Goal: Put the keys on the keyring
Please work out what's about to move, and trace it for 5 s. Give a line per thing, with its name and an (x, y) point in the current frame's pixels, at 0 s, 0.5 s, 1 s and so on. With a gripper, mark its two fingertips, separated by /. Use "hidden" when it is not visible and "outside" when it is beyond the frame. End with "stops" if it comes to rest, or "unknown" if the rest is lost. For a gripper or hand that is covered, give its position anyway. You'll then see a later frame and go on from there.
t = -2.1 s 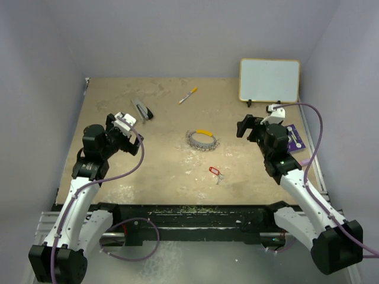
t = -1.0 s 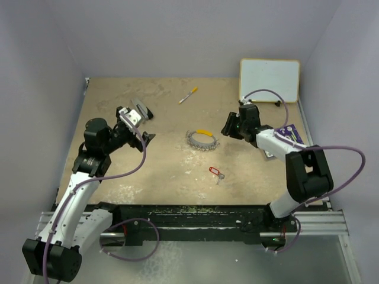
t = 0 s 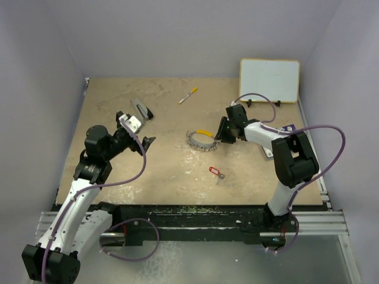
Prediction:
robot's right gripper: (216, 138)/(221, 140) (218, 137)/(222, 138) (221, 135)/(226, 134) (218, 141)/(222, 139) (218, 144)/(222, 142) (217, 141)/(220, 140) (216, 141)/(219, 139) (217, 140)/(220, 137) (213, 141)/(217, 138) (211, 140)/(213, 139) (211, 139)/(211, 139)

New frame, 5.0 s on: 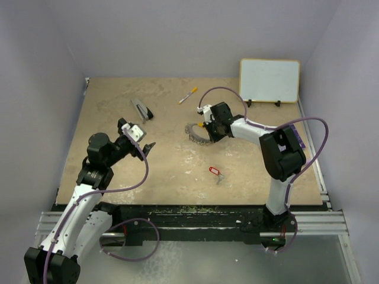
large metal keyring with yellow grip: (200, 134) (197, 137) (201, 145) (193, 157) (188, 163) (185, 164) (181, 168) (179, 168) (177, 170) (180, 169) (182, 169)
robot's left gripper: (140, 125)/(155, 142) (142, 126)/(156, 144) (158, 131)/(165, 153) (171, 135)/(176, 158) (177, 139)/(181, 160) (178, 143)/(182, 162) (178, 145)/(181, 164) (179, 147)/(181, 166) (180, 154)/(179, 170) stops
robot's right gripper: (211, 139)/(211, 139) (206, 144)/(206, 144) (201, 146)/(201, 146) (192, 150)/(192, 150) (185, 158)/(185, 158) (179, 157)/(179, 157) stops

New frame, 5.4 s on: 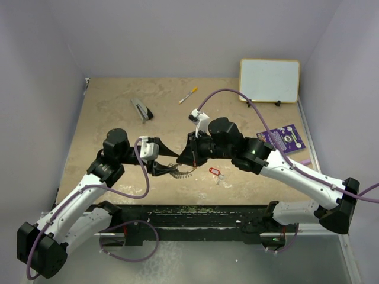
robot's left gripper: (179, 157)/(179, 170) (180, 157)/(179, 170) (180, 158)/(179, 168) (180, 161)/(179, 166) (180, 162)/(179, 167) (179, 165)/(179, 169) (179, 160)/(177, 174) (181, 157)/(179, 171) (181, 156)/(180, 170) (181, 160)/(180, 169) (180, 167)/(180, 167)

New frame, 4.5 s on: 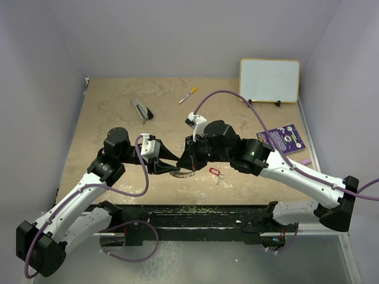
large metal keyring with yellow grip: (183, 169) (186, 166) (185, 167) (185, 173) (187, 171) (189, 169) (190, 168) (190, 166) (190, 164) (186, 155) (190, 158)
robot's left gripper: (181, 160)/(180, 169) (180, 167)/(180, 167) (180, 168)/(180, 168) (181, 168)/(181, 168) (183, 159)/(183, 159) (184, 156)/(184, 156) (184, 153)/(184, 153) (184, 150)/(184, 150) stops
robot's right gripper: (177, 164)/(177, 164) (177, 165)/(177, 165) (177, 165)/(177, 165) (190, 151)/(200, 145) (191, 164)/(197, 156) (191, 154)/(193, 151) (186, 152)/(188, 149) (181, 146)/(183, 144) (181, 144)/(181, 144) stops

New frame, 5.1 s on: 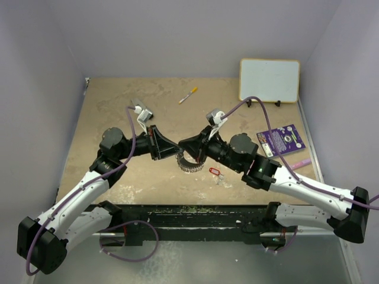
robot's left gripper: (183, 148)/(184, 148) (183, 149)/(183, 150) (183, 152)/(183, 152) (183, 151)/(183, 151) (183, 151)/(183, 151) (182, 152)/(182, 152) (182, 151)/(182, 151) (182, 145)/(182, 145) (181, 139)/(181, 139) stops
robot's right gripper: (179, 143)/(179, 143) (178, 144)/(178, 144) (178, 147)/(178, 147) (179, 146)/(179, 146) (182, 144)/(185, 141) (197, 146)/(201, 144) (193, 148)/(195, 145) (193, 140)/(195, 138) (186, 139)/(188, 137) (182, 138)/(183, 136) (180, 135)/(180, 135)

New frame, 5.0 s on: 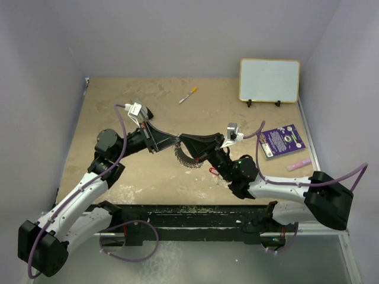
large metal keyring with yellow grip: (189, 153) (178, 144) (186, 147) (188, 152) (191, 158) (189, 156) (187, 157) (185, 158) stops
robot's left gripper: (180, 137)/(180, 137) (179, 138)/(180, 138) (180, 139)/(181, 140) (181, 141)/(181, 142) (182, 142)/(182, 142) (182, 143)/(182, 143) (181, 146)/(181, 146) (179, 146)/(179, 146) (177, 147)/(177, 147) stops
robot's right gripper: (180, 135)/(180, 135) (181, 135)/(181, 135) (181, 135)/(181, 135) (180, 138)/(180, 138) (180, 139)/(180, 139) (182, 139)/(185, 137) (201, 137)/(208, 135) (208, 162)/(216, 162) (214, 173)/(220, 173) (215, 175)/(220, 175) (218, 173)/(222, 173)

